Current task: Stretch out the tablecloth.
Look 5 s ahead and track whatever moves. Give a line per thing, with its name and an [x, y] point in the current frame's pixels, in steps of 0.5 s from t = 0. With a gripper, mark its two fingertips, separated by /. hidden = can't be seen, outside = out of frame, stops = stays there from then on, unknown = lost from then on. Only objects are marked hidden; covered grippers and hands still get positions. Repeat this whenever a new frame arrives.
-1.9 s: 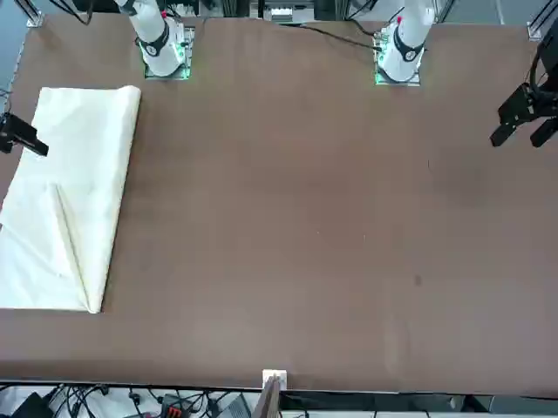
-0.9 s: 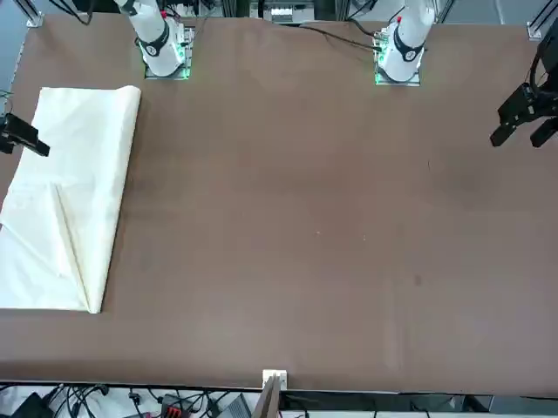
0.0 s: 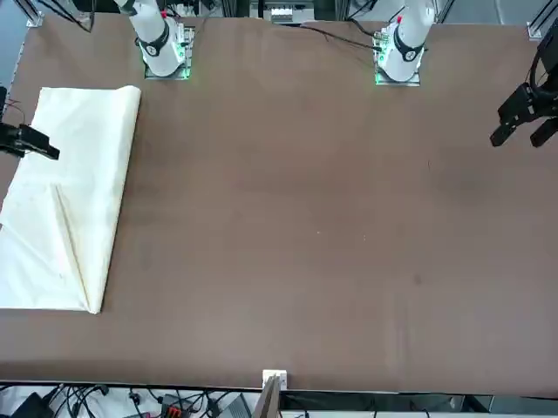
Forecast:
left gripper: [59, 153]/[58, 158] [52, 154]/[51, 159] [38, 167]/[4, 177] [35, 181]/[4, 197] [36, 196]/[8, 215] [45, 200]/[21, 221] [52, 196]/[30, 215] [55, 193]/[34, 212] [57, 190]/[37, 209] [61, 189]/[42, 206] [63, 190]/[50, 204]

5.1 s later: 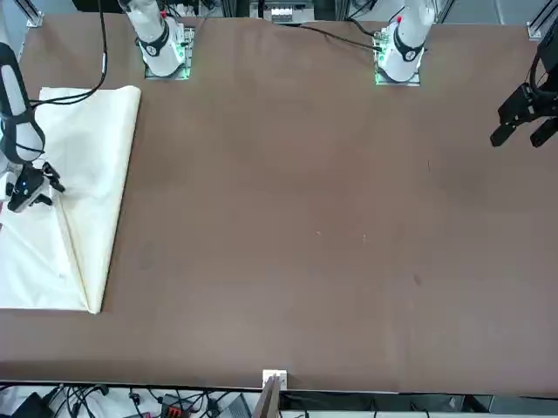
left gripper: [64, 191]/[51, 204] [62, 195]/[55, 202] [64, 199]/[59, 203] [76, 205]/[72, 209] [89, 211]/[85, 214] [102, 214]/[99, 217] [119, 215]/[117, 218] [128, 220]/[126, 223] [134, 230]/[133, 233] [139, 248]/[139, 251] [142, 260]/[140, 263]

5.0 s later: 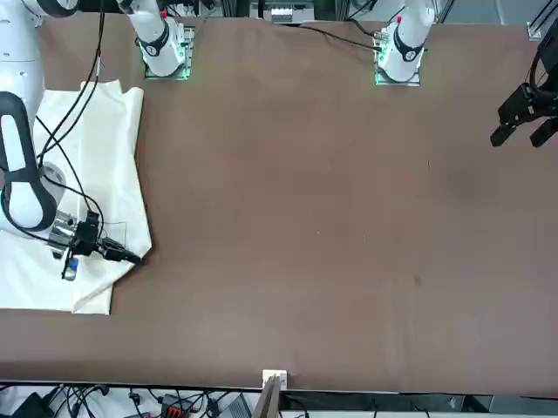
white tablecloth: [77, 205] [84, 203] [93, 202] [100, 203] [102, 204] [104, 205] [106, 205] [109, 206] [113, 207] [117, 207] [119, 208]
left gripper: [142, 260]/[140, 263] [151, 272]/[149, 274] [154, 287]/[152, 290] [162, 295]/[160, 298] [168, 300]/[165, 303] [168, 306]/[166, 310] [175, 309]/[172, 313] [181, 312]/[179, 316] [188, 315]/[185, 319] [194, 317]/[192, 320] [201, 316]/[198, 320]

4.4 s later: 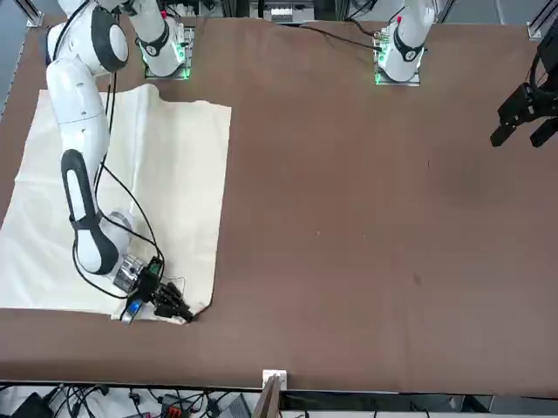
left gripper: [193, 317]/[190, 320] [199, 316]/[197, 320] [206, 315]/[203, 319] [214, 310]/[211, 319] [221, 308]/[217, 318] [193, 324]/[191, 330] [166, 321]/[163, 326] [135, 310]/[132, 314] [111, 292]/[108, 296] [123, 277]/[121, 280] [139, 275]/[138, 278]

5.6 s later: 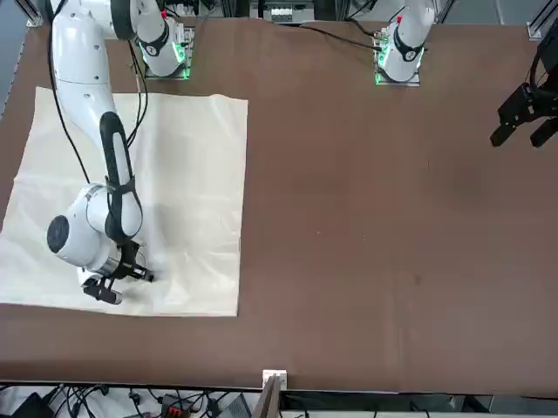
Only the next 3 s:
left gripper: [153, 277]/[152, 280] [159, 278]/[157, 281] [149, 286]/[147, 291] [123, 288]/[120, 293] [103, 262]/[101, 267] [79, 223]/[76, 228] [51, 172]/[48, 177]

